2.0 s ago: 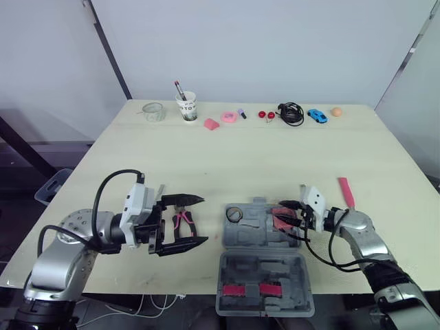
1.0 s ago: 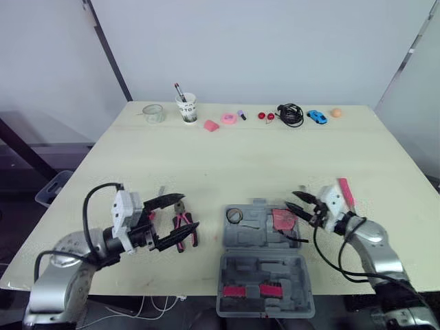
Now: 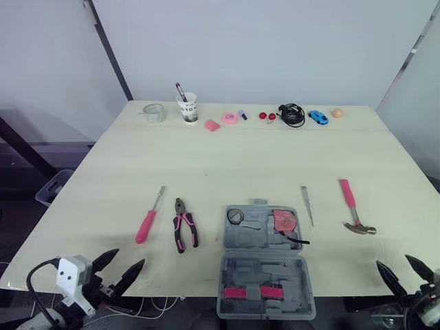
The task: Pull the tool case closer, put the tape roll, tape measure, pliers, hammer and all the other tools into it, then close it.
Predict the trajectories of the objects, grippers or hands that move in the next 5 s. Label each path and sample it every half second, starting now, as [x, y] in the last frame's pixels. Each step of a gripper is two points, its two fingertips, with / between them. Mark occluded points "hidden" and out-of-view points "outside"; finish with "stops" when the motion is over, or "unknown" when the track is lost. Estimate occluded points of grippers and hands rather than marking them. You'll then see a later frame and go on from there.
pink and black pliers: [184, 225] [184, 225] [185, 225] [187, 224] [189, 222] [189, 222] [190, 221] [191, 206] [216, 194] [251, 200] [261, 207]
left gripper: [119, 249]/[145, 259] [136, 233]/[163, 241] [152, 219]/[182, 225] [161, 217]/[188, 216] [172, 217]/[193, 214] [178, 217]/[196, 215] [181, 216]/[197, 215] [187, 199]/[200, 204] [216, 186]/[224, 200] [252, 193]/[255, 209] [261, 199]/[263, 217]
right gripper: [406, 255]/[377, 261] [374, 227]/[351, 242] [327, 205]/[314, 231] [298, 196]/[290, 228] [294, 195]/[286, 228] [294, 196]/[286, 229] [294, 198]/[284, 231] [294, 199]/[283, 232] [292, 193]/[283, 225] [279, 187]/[274, 218] [274, 199]/[271, 230]

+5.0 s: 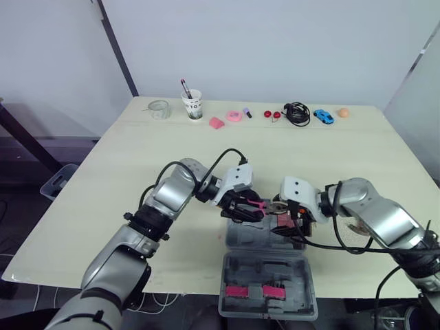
pink and black pliers: [261, 207] [258, 208] [258, 209] [305, 197] [343, 183] [333, 189] [266, 227] [253, 236] stops
left gripper: [261, 199]/[263, 217] [260, 201]/[262, 218] [260, 201]/[262, 219] [240, 193]/[240, 219] [219, 193]/[217, 225] [205, 202]/[201, 236] [200, 210]/[194, 245] [198, 216]/[192, 251] stops
right gripper: [274, 199]/[271, 230] [267, 206]/[265, 217] [267, 208]/[265, 217] [316, 200]/[314, 208] [356, 190]/[354, 197] [345, 194]/[344, 200] [281, 226]/[280, 232] [267, 233]/[266, 240] [269, 233]/[268, 240] [263, 230]/[261, 237] [254, 223]/[253, 229]

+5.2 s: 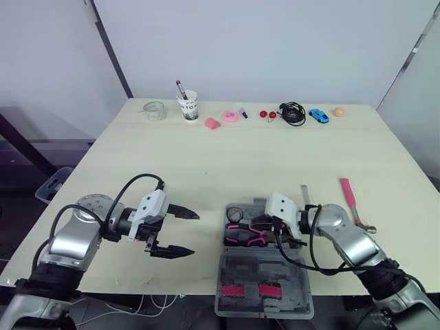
left gripper: [200, 218]/[195, 252] [201, 217]/[197, 252] [183, 222]/[186, 251] [159, 228]/[171, 251] [135, 234]/[156, 250] [145, 235]/[162, 255] [168, 235]/[179, 254] [202, 247]/[202, 250] [219, 252]/[219, 254] [225, 250]/[225, 252] [228, 245]/[228, 248]
right gripper: [251, 220]/[250, 225] [252, 226]/[251, 230] [289, 225]/[281, 231] [335, 222]/[319, 232] [382, 219]/[357, 232] [379, 234]/[357, 249] [354, 241]/[339, 255] [309, 251]/[309, 253] [300, 252]/[300, 254] [298, 252]/[298, 254] [297, 247]/[298, 250]

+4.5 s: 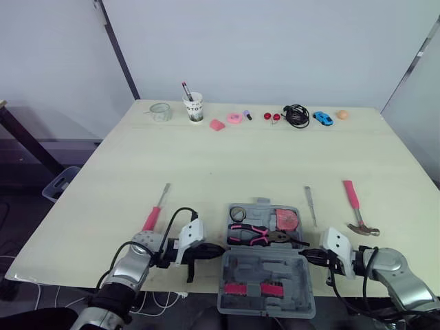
grey plastic tool case: [265, 258] [265, 255] [265, 247] [265, 237] [267, 236] [268, 237] [267, 237] [266, 234] stops
pink and black pliers: [258, 236] [257, 232] [257, 225] [259, 217] [261, 216] [261, 217] [260, 217] [256, 214] stops
pink tape measure: [287, 219] [285, 215] [285, 210] [287, 203] [289, 203] [289, 204] [287, 204] [282, 199] stops
left gripper: [225, 250]/[225, 252] [228, 245]/[228, 248] [230, 237]/[229, 239] [233, 227]/[231, 229] [235, 226]/[234, 229] [236, 226]/[235, 229] [235, 227]/[234, 230] [233, 228]/[232, 230] [232, 228]/[230, 230] stops
right gripper: [298, 252]/[298, 254] [297, 247]/[298, 250] [296, 240]/[296, 242] [296, 233]/[296, 235] [298, 232]/[299, 234] [299, 232]/[299, 234] [298, 231]/[298, 234] [294, 225]/[295, 228] stops

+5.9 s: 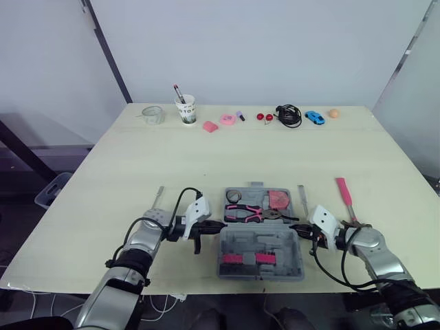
left gripper: [228, 225]/[226, 228] [227, 225]/[226, 227] [227, 224]/[226, 227] [227, 224]/[225, 227] [216, 228]/[215, 231] [174, 234]/[183, 241] [127, 236]/[150, 250] [134, 235]/[155, 252] [168, 216]/[182, 241] [202, 200]/[210, 232] [211, 196]/[218, 230]
right gripper: [289, 226]/[289, 228] [288, 225]/[289, 227] [287, 224]/[288, 226] [290, 225]/[290, 227] [302, 224]/[303, 226] [345, 227]/[335, 233] [395, 237]/[369, 249] [389, 234]/[365, 247] [356, 210]/[332, 220] [329, 197]/[305, 202] [316, 199]/[303, 201]

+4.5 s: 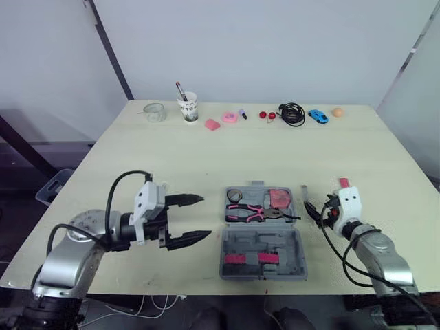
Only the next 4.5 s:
thin clear tester screwdriver: [307, 204] [306, 204] [308, 200] [302, 197] [263, 217] [250, 230] [247, 234] stops
left gripper: [204, 199]/[212, 232] [211, 196]/[218, 230] [214, 195]/[221, 229] [213, 195]/[219, 231] [203, 208]/[206, 244] [192, 214]/[195, 250] [189, 216]/[193, 251] [191, 217]/[194, 252] stops
right gripper: [327, 196]/[304, 201] [315, 199]/[303, 201] [310, 199]/[306, 201] [305, 196]/[301, 199] [266, 214]/[264, 221] [253, 227]/[252, 233] [253, 231]/[252, 236] stops

